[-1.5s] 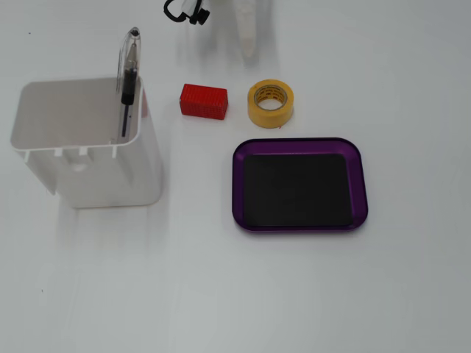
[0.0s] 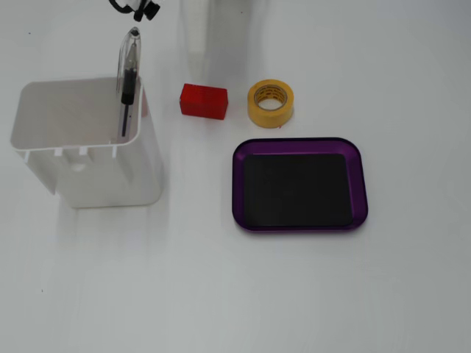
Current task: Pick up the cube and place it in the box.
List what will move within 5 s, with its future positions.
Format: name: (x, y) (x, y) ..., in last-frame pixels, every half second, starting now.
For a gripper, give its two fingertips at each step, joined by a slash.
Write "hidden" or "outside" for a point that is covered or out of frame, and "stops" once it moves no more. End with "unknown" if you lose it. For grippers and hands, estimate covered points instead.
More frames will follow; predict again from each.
red block: (204, 101) (204, 101) (204, 101) (211, 95) (244, 72) (274, 71) (282, 148) (280, 162) (284, 174) stops
white robot gripper: (196, 68)/(199, 57) (202, 110)/(204, 90) (203, 114)/(204, 94) (213, 111)/(212, 91) (251, 86)/(247, 66) (283, 85)/(277, 64) (289, 166)/(284, 139) (288, 176)/(283, 148) (295, 168)/(287, 134) outside outside

